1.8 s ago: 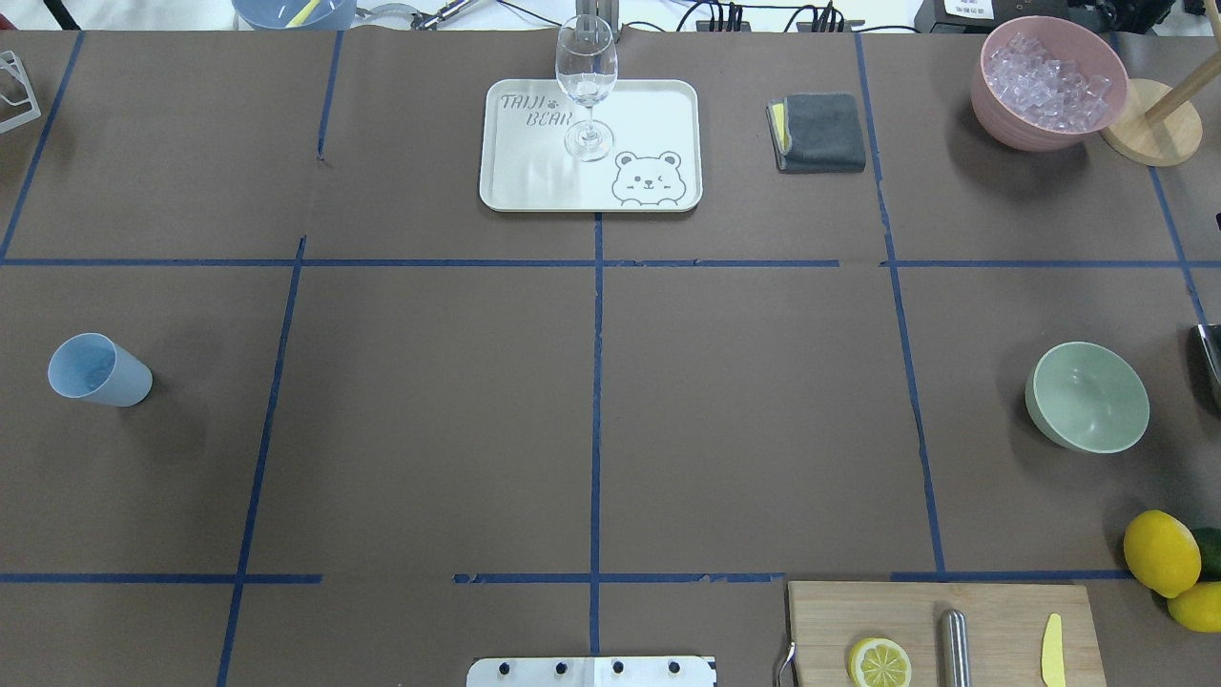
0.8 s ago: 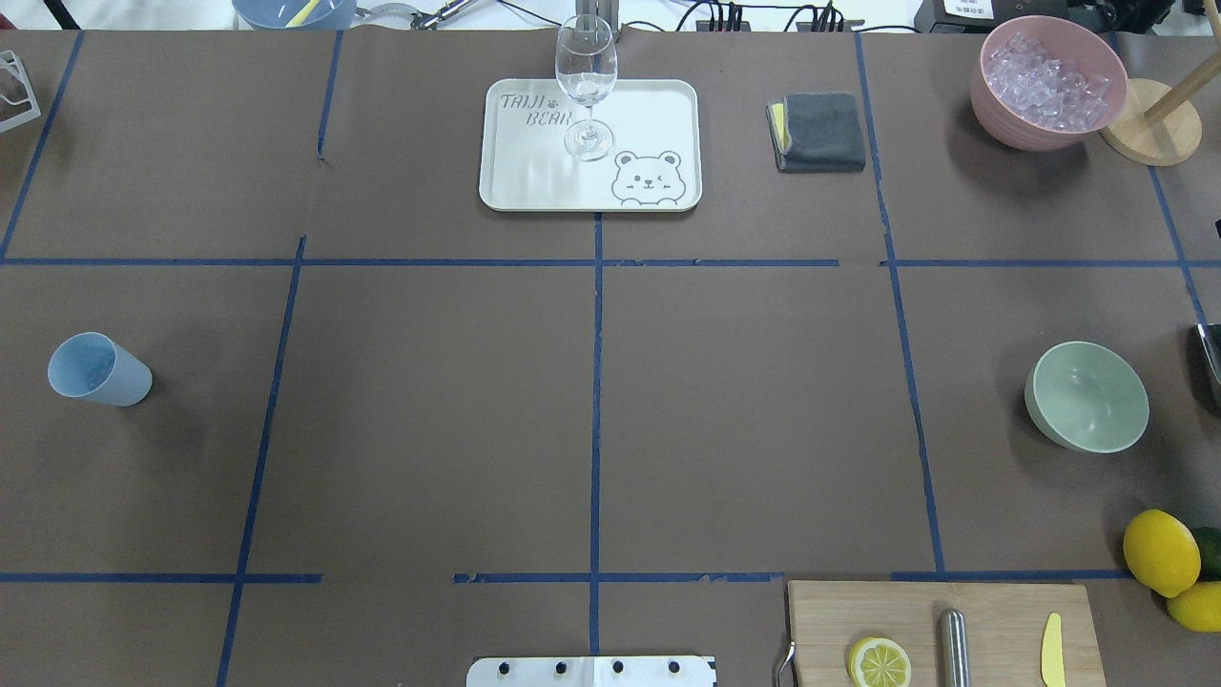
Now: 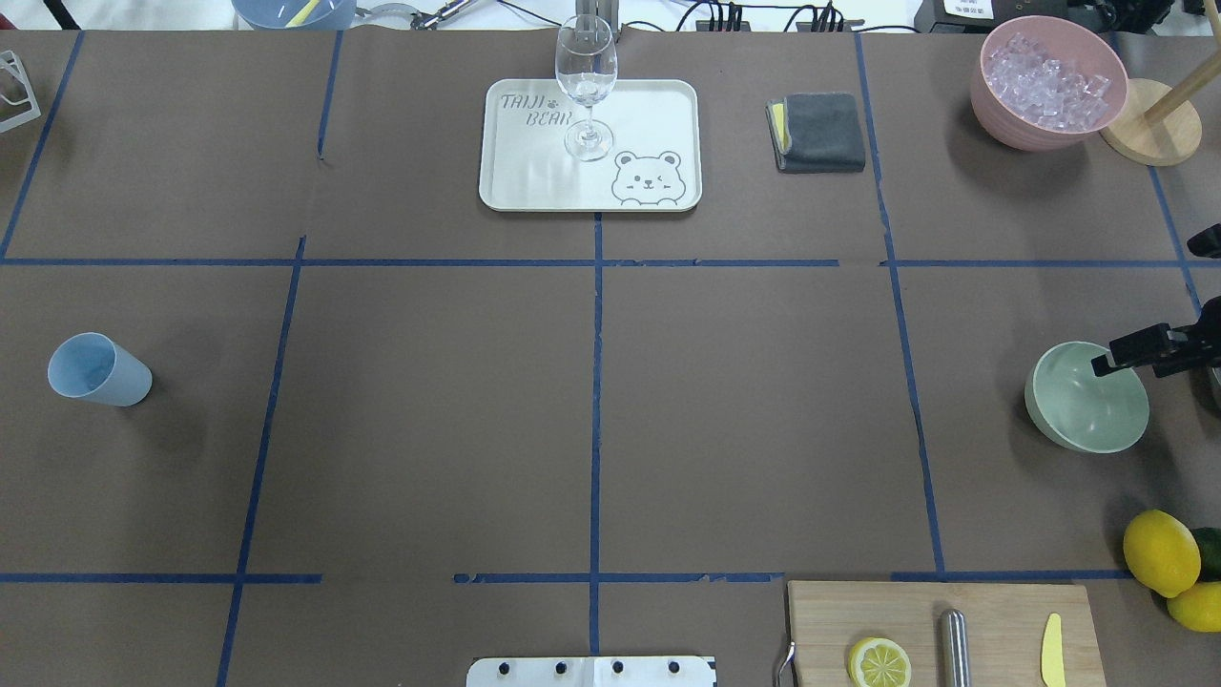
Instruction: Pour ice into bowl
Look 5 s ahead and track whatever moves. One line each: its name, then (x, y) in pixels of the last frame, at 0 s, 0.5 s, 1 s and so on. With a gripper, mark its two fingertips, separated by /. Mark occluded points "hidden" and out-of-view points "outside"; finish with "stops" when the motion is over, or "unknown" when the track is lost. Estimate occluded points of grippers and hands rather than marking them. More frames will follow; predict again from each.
green bowl: (1086, 397) (1083, 397) (1063, 396) (971, 347) (636, 346) (521, 361) (473, 369) stops
robot's left gripper: outside outside outside outside outside outside outside outside/(27, 315) (0, 381)/(74, 380) (12, 386)/(89, 387) (32, 395)/(109, 396)
robot's right gripper: (1098, 367)/(1154, 368) (1095, 408)/(1138, 407) (1089, 397)/(1093, 397) (898, 350)/(902, 352) (672, 373)/(675, 375) (533, 390)/(537, 392) (512, 397)/(517, 400) (493, 329)/(542, 361) (521, 298)/(582, 340) (537, 301)/(597, 343) (548, 305)/(608, 347)

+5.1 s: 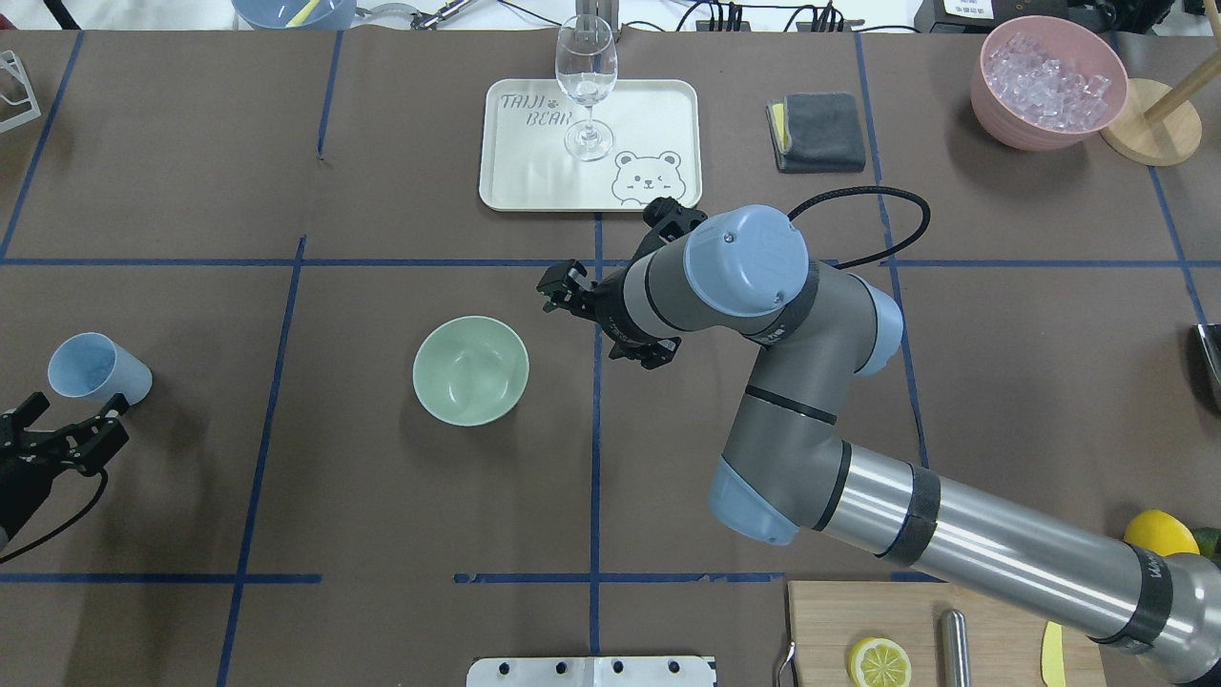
light blue cup: (99, 370) (95, 367) (99, 366) (95, 365) (88, 363) (103, 342) (157, 314) (228, 306) (300, 298) (364, 297) (386, 314)
clear ice cubes: hidden hidden hidden hidden hidden hidden hidden hidden hidden (365, 304) (408, 332)
robot's left gripper: (40, 395)/(116, 397) (32, 378)/(111, 379) (57, 376)/(134, 376) (63, 372)/(141, 372) (52, 359)/(128, 357) (67, 340)/(125, 341) (147, 289)/(205, 301) (203, 255)/(263, 282) (270, 245)/(323, 284) (362, 262)/(394, 304) (393, 273)/(398, 312)
robot's right gripper: (550, 306)/(610, 348) (554, 307)/(614, 350) (553, 308)/(613, 351) (551, 307)/(611, 350) (551, 307)/(612, 350) (550, 304)/(611, 347) (591, 278)/(651, 324) (698, 238)/(755, 289) (765, 222)/(821, 274) (791, 224)/(846, 276) (808, 230)/(862, 281)

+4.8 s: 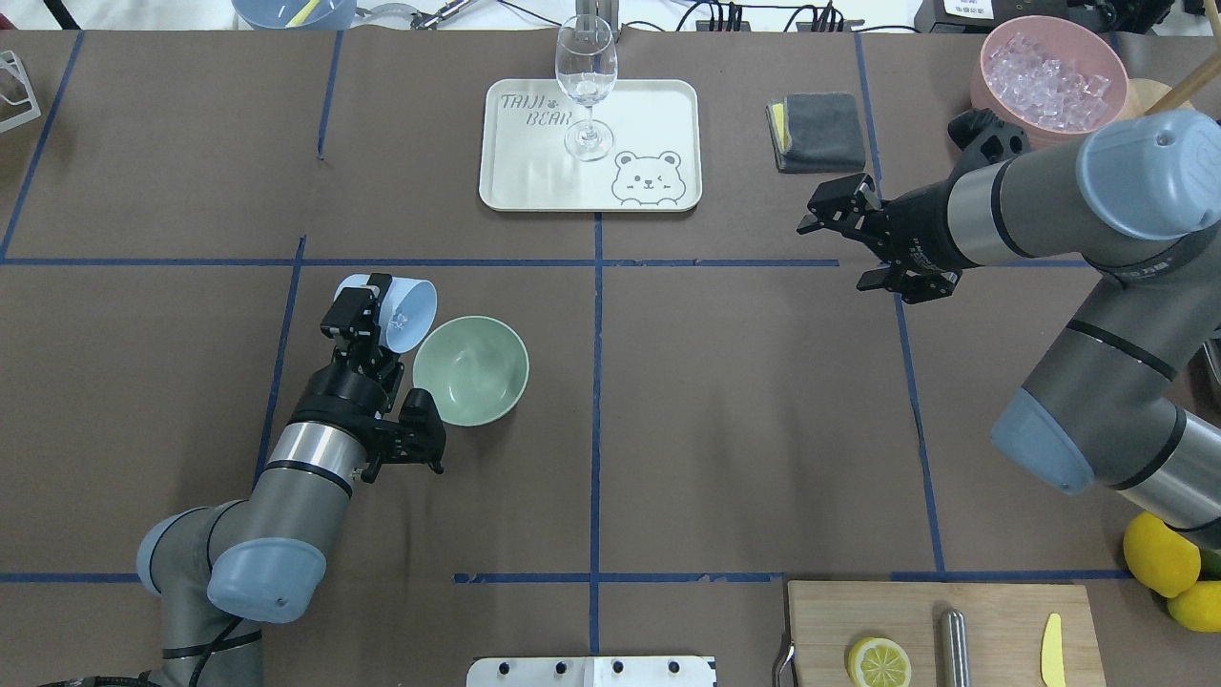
light blue cup: (387, 311) (383, 319) (379, 328) (368, 331) (360, 331) (383, 346) (373, 358) (216, 371) (124, 372) (86, 368) (87, 375)
clear ice cubes: (395, 321) (428, 349) (461, 370) (480, 376) stops
robot's left gripper: (383, 271)/(400, 311) (395, 274)/(386, 307) (402, 305)/(380, 330) (396, 304)/(371, 327) (360, 291)/(362, 319) (372, 305)/(404, 341) (318, 334)/(368, 367) (201, 353)/(257, 373) (107, 361)/(163, 368) (67, 359)/(124, 361) (70, 368)/(127, 371)
robot's right gripper: (802, 228)/(857, 279) (817, 230)/(871, 281) (821, 230)/(874, 281) (824, 232)/(877, 282) (828, 229)/(882, 278) (836, 220)/(892, 266) (836, 219)/(892, 264) (834, 216)/(890, 261) stops

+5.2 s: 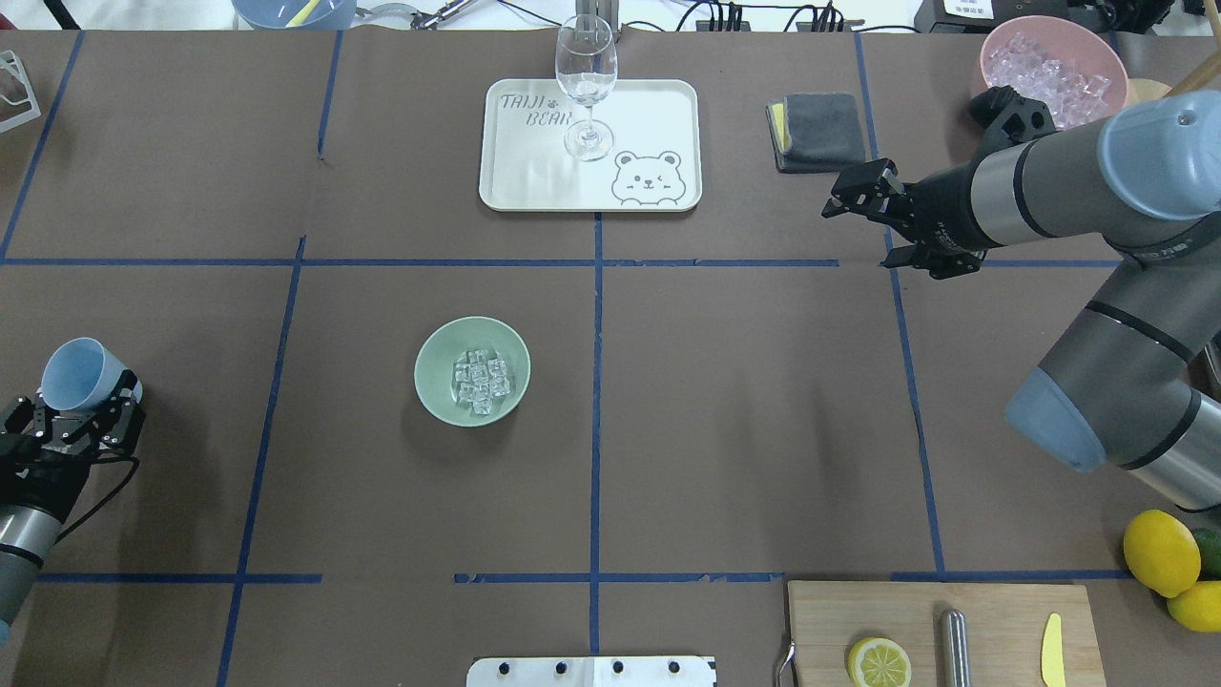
green bowl: (471, 370) (471, 370) (471, 370) (471, 370) (471, 370) (471, 370) (471, 370) (471, 370) (473, 369) (494, 360) (588, 349)
clear ice cubes: (481, 380) (481, 380) (481, 380) (481, 380) (481, 380) (481, 380) (481, 380) (481, 380) (482, 379) (497, 368) (582, 355)
robot's left gripper: (75, 372)/(131, 375) (80, 377)/(135, 381) (76, 387)/(152, 392) (57, 398)/(134, 411) (35, 447)/(105, 479) outside/(42, 473) outside outside outside outside outside
robot's right gripper: (827, 212)/(884, 258) (826, 212)/(882, 258) (823, 211)/(880, 257) (823, 210)/(880, 257) (815, 210)/(875, 258) (725, 246)/(790, 293) (576, 287)/(641, 333) (485, 338)/(549, 377) (490, 362)/(550, 395) (518, 382)/(529, 387) (627, 355)/(631, 356)

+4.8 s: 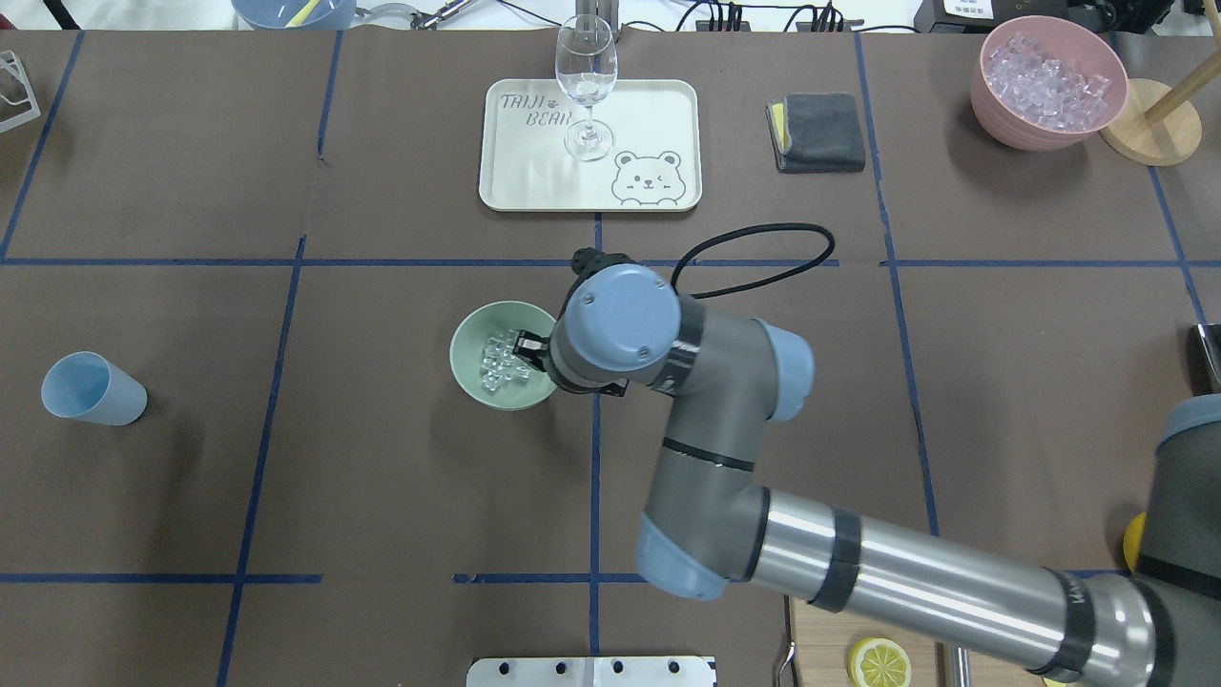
green bowl: (507, 355) (712, 339) (914, 323) (1013, 361) (1048, 388) stops
clear ice cubes: (506, 361) (700, 346) (893, 333) (988, 368) (1020, 393) stops
robot's right gripper: (562, 373)/(565, 375) (768, 323)/(771, 324) (1003, 341)/(1006, 342) (1085, 374)/(1088, 374) (1084, 391)/(1087, 391) (1081, 386)/(1120, 392) (1174, 304)/outside outside outside outside outside

